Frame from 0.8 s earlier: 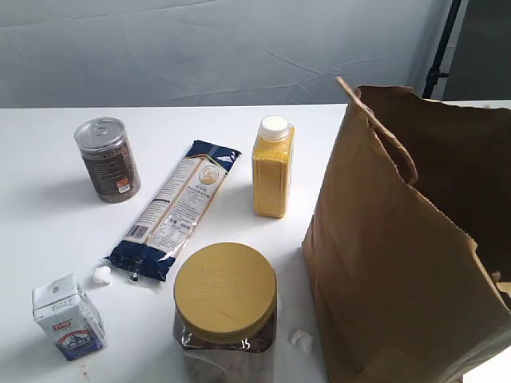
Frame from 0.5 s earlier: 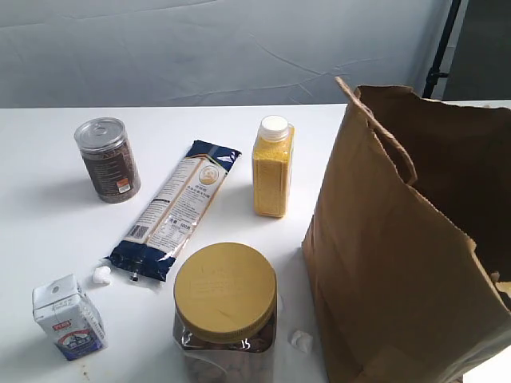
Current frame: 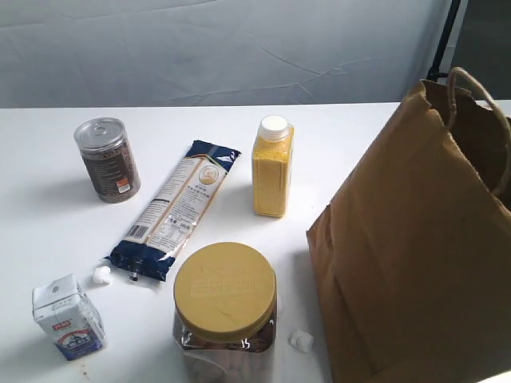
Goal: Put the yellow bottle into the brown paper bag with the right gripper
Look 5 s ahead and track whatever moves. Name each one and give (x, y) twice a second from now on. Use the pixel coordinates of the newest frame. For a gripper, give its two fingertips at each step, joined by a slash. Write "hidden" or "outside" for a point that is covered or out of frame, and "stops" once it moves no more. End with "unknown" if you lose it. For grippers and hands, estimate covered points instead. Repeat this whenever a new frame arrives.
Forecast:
yellow bottle with white cap: (273, 168) (273, 168) (273, 168) (273, 168) (274, 170) (250, 149) (270, 37) (374, 3) (483, 168) hidden hidden
brown paper bag: (423, 241) (416, 237) (420, 239) (418, 239) (417, 238) (416, 237) (419, 238) (419, 239) (418, 238) stops
robot's right gripper: outside outside (300, 23)/(343, 22) (258, 116)/(301, 122) (252, 160)/(292, 167) (231, 141)/(269, 138) outside outside (497, 207)/outside (436, 219)/(507, 200) (442, 216)/(506, 199)

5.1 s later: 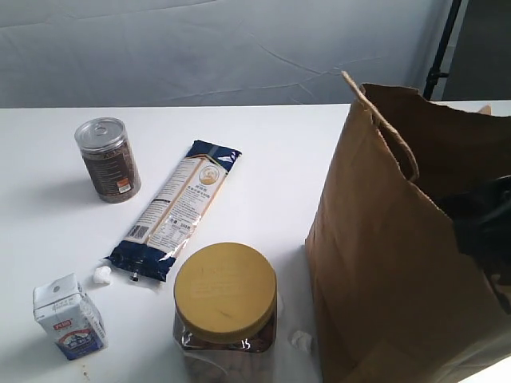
robot's right gripper: (452, 212)/(508, 198) outside outside outside outside outside outside outside outside outside outside

